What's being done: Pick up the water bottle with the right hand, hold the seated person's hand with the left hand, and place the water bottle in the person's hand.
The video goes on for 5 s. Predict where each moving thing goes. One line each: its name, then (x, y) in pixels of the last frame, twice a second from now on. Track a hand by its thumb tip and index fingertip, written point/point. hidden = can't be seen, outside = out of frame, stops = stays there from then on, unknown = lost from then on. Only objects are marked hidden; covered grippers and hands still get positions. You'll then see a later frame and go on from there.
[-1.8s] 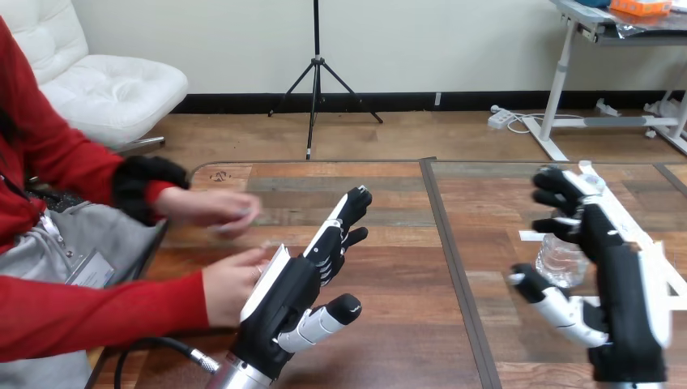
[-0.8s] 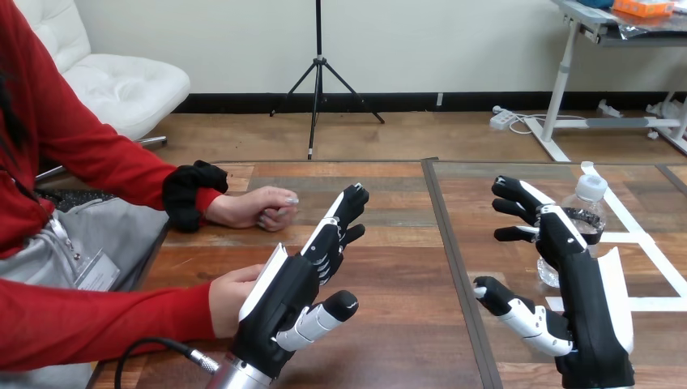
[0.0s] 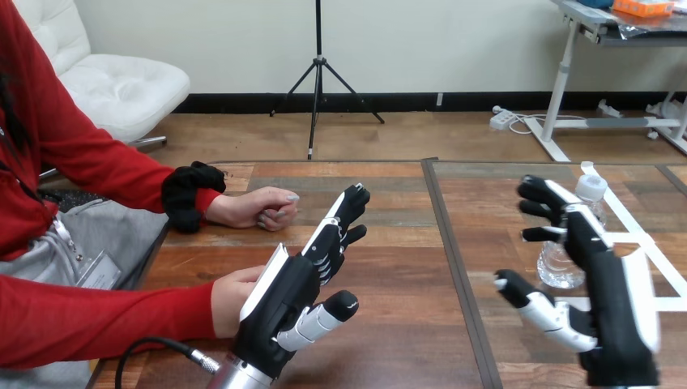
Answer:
left robot hand: (350, 302)/(363, 187) (351, 303)/(364, 188) (355, 304)/(368, 189) (357, 307)/(371, 191) (358, 309)/(374, 192) (357, 309)/(374, 192) (353, 306)/(369, 189) (350, 304)/(367, 186) (347, 304)/(363, 181) (347, 311)/(362, 184) (346, 318)/(363, 188)
right robot hand: (500, 279)/(523, 181) (538, 259)/(570, 165) (566, 220)/(614, 140) (568, 203)/(624, 132) (571, 186)/(635, 125) (571, 181)/(640, 129) (568, 193)/(634, 152) (558, 208)/(620, 175) (551, 217)/(610, 190) (544, 227)/(604, 203) (537, 232)/(602, 211)

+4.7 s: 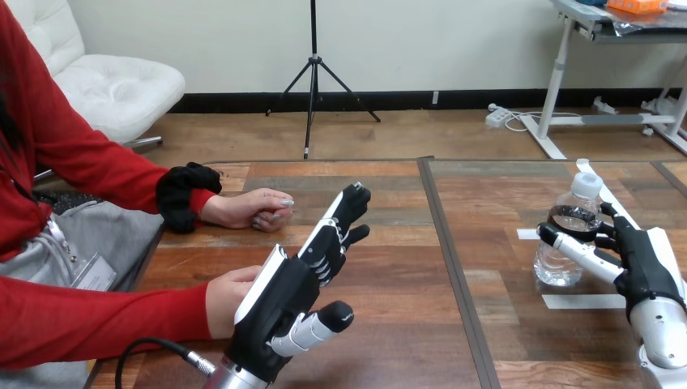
clear plastic water bottle: (569, 234) (569, 234) (568, 234) (567, 233) (567, 233) (559, 238) (554, 238) (548, 238) (543, 238) (516, 220) (487, 201)
left robot hand: (347, 314)/(362, 186) (343, 319)/(360, 186) (335, 322)/(354, 183) (328, 327)/(348, 183) (323, 329)/(346, 185) (320, 330)/(343, 187) (317, 329)/(340, 187) (314, 329)/(338, 186) (310, 328)/(336, 186) (313, 328)/(327, 177) (316, 328)/(318, 167)
right robot hand: (542, 230)/(602, 206) (535, 229)/(602, 211) (529, 225)/(601, 212) (526, 228)/(599, 215) (525, 235)/(597, 216) (526, 239)/(589, 216) (524, 236)/(572, 216) (521, 232)/(554, 215) (519, 228)/(536, 215) (491, 214)/(506, 198) (462, 200)/(476, 180)

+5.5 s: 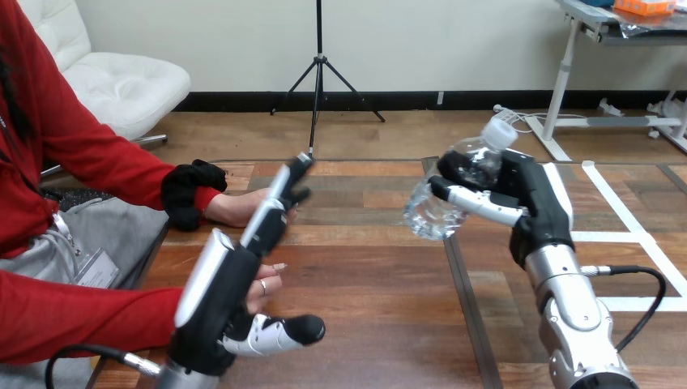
clear plastic water bottle: (456, 182) (443, 191) (442, 204) (443, 201) (443, 185) (448, 181) (453, 177) (458, 176) (466, 154) (472, 140) (476, 136)
left robot hand: (319, 328)/(308, 156) (322, 317)/(279, 131) (311, 309)/(278, 125) (257, 297)/(241, 136) (221, 303)/(218, 159) (209, 320)/(216, 187) (196, 337)/(214, 215) (187, 347)/(209, 230) (171, 359)/(200, 253) (151, 346)/(181, 249) (149, 337)/(179, 253)
right robot hand: (432, 185)/(443, 161) (416, 197)/(426, 172) (415, 210)/(423, 187) (415, 207)/(424, 185) (414, 194)/(423, 170) (418, 190)/(427, 165) (422, 186)/(432, 160) (427, 185)/(436, 157) (433, 164)/(440, 138) (435, 153)/(444, 122) (437, 149)/(447, 118)
human hand (silver ring) on the right: (284, 267)/(280, 283) (284, 267)/(280, 283) (284, 267)/(279, 284) (284, 268)/(278, 284) (290, 269)/(284, 286) (296, 276)/(289, 292) (303, 283)/(294, 298) (307, 287)/(297, 301) stops

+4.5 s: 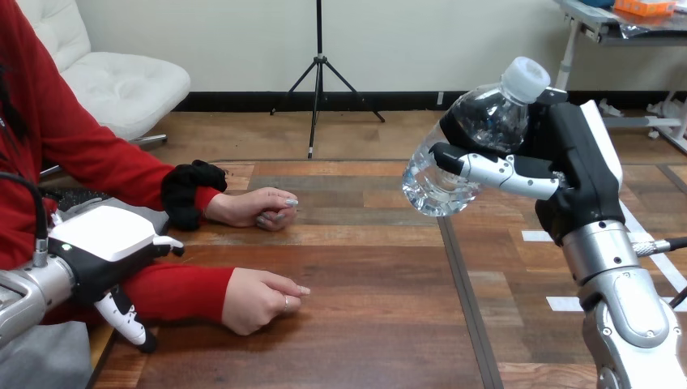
clear plastic water bottle: (472, 140) (476, 136) (479, 138) (480, 136) (480, 136) (478, 142) (465, 164) (453, 193) (441, 208) (435, 207) (425, 202)
left robot hand: (151, 346)/(181, 249) (149, 337)/(179, 253) (149, 327)/(176, 247) (149, 323)/(174, 245) (164, 315)/(180, 244) (185, 308)/(190, 240) (201, 293)/(201, 227) (216, 278)/(207, 206) (228, 274)/(214, 198) (236, 277)/(223, 200) (246, 277)/(233, 200)
right robot hand: (435, 153)/(444, 122) (437, 149)/(447, 118) (439, 150)/(449, 119) (440, 149)/(450, 118) (440, 149)/(450, 118) (438, 155)/(449, 125) (430, 176)/(440, 147) (422, 204)/(429, 176) (412, 218)/(420, 193) (406, 216)/(413, 193) (397, 212)/(403, 189)
human hand (silver ring) on the right: (309, 291)/(298, 305) (309, 290)/(298, 304) (309, 289)/(298, 302) (309, 292)/(297, 305) (310, 290)/(299, 304) (315, 284)/(304, 298) (321, 251)/(312, 265) (323, 213)/(318, 228) (326, 197)/(323, 214) (332, 201)/(328, 217) (337, 192)/(337, 206)

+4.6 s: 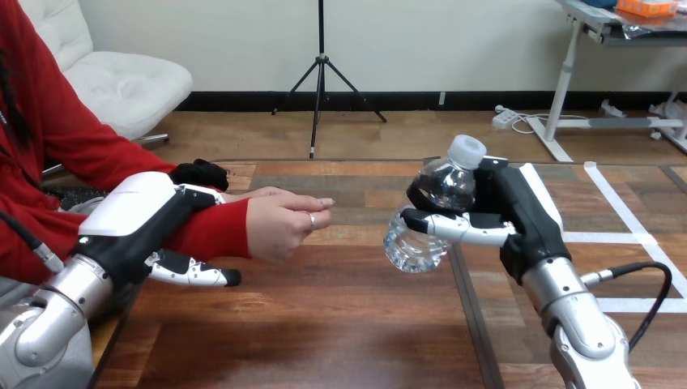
clear plastic water bottle: (434, 206) (423, 200) (414, 196) (413, 196) (412, 197) (411, 197) (410, 197) (404, 194) (395, 188) (377, 188) (364, 190)
left robot hand: (237, 277)/(224, 201) (249, 277)/(236, 200) (259, 278)/(246, 199) (264, 280)/(252, 199) (269, 281)/(257, 199) (269, 277)/(261, 198) (276, 276)/(268, 198) (283, 273)/(276, 197) (292, 274)/(286, 197) (297, 276)/(293, 199) (297, 279)/(291, 201)
right robot hand: (405, 216)/(411, 193) (395, 211)/(401, 187) (386, 207)/(392, 183) (385, 208)/(390, 183) (383, 208)/(389, 184) (382, 208)/(389, 184) (381, 208)/(388, 184) (375, 207)/(380, 181) (367, 205)/(370, 175) (354, 206)/(354, 177) (345, 211)/(339, 181)
human hand (silver ring) on the right: (333, 202)/(330, 218) (338, 189)/(338, 203) (341, 177)/(346, 189) (337, 171)/(345, 182) (336, 167)/(345, 176) (341, 168)/(350, 175) (350, 172)/(357, 179) (358, 175)/(365, 183) (363, 173)/(372, 181) (356, 160)/(381, 184) (340, 139)/(391, 186)

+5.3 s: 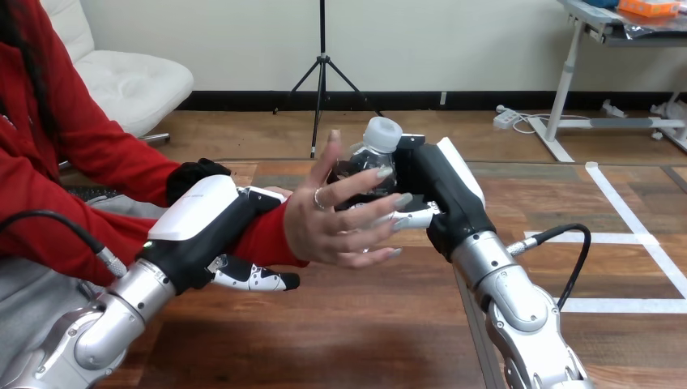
clear plastic water bottle: (360, 189) (359, 186) (357, 183) (357, 183) (356, 183) (356, 182) (356, 179) (354, 177) (350, 179) (353, 184) (350, 178)
right robot hand: (340, 212)/(334, 179) (341, 211)/(332, 174) (340, 208)/(330, 169) (339, 208)/(330, 168) (338, 207)/(330, 167) (337, 206)/(331, 166) (337, 205)/(331, 165) (337, 204)/(333, 161) (337, 206)/(333, 158) (333, 208)/(335, 148) (330, 206)/(333, 140)
human hand (silver ring) on the right: (335, 132)/(391, 171) (337, 126)/(392, 162) (335, 120)/(391, 159) (339, 122)/(389, 152) (343, 124)/(387, 145) (344, 123)/(387, 142) (341, 118)/(393, 145) (348, 121)/(395, 148) (346, 122)/(390, 145) (344, 129)/(383, 148) (334, 126)/(371, 143)

